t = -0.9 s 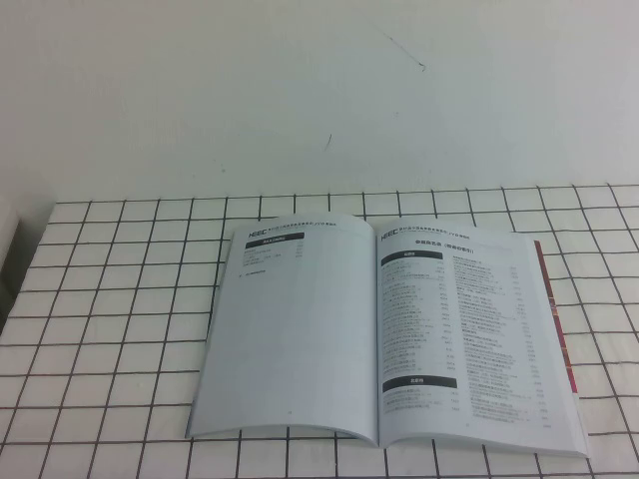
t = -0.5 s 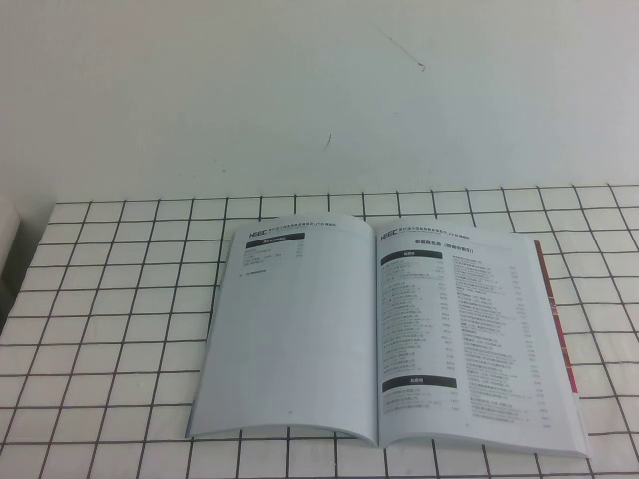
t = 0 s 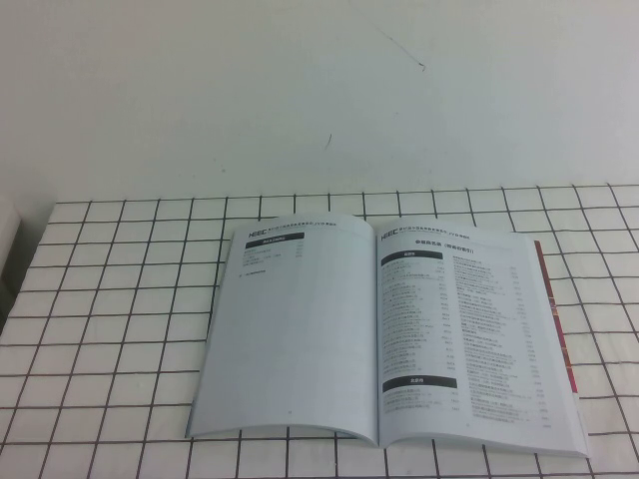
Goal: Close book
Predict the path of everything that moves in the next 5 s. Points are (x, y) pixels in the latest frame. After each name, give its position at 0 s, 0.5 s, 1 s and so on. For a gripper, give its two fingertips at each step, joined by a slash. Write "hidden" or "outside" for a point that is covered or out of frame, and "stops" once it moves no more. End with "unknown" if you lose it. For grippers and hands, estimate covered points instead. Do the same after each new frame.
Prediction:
white HEEC catalogue book: (384, 334) (384, 334) (384, 334) (384, 334) (384, 334) (384, 334) (384, 334) (384, 334) (426, 327) (460, 329) (466, 340)
left gripper: outside outside outside outside outside (85, 333)/(90, 353) (189, 313)/(188, 328) (228, 324)/(228, 336) (302, 288)/(304, 307) (361, 248)/(360, 269) (288, 222)/(290, 253)
right gripper: outside outside outside outside outside outside (483, 316)/(489, 330) (470, 345)/(476, 358) (471, 347)/(476, 361) (533, 292)/(540, 315) outside

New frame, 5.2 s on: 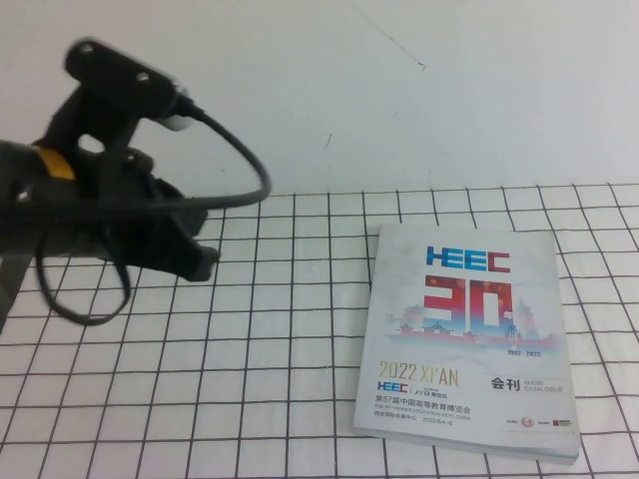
left gripper: (205, 213)/(216, 259) (84, 298)/(91, 438) (66, 379)/(70, 477) (73, 394)/(75, 477) (32, 453)/(34, 477) outside outside outside outside outside outside

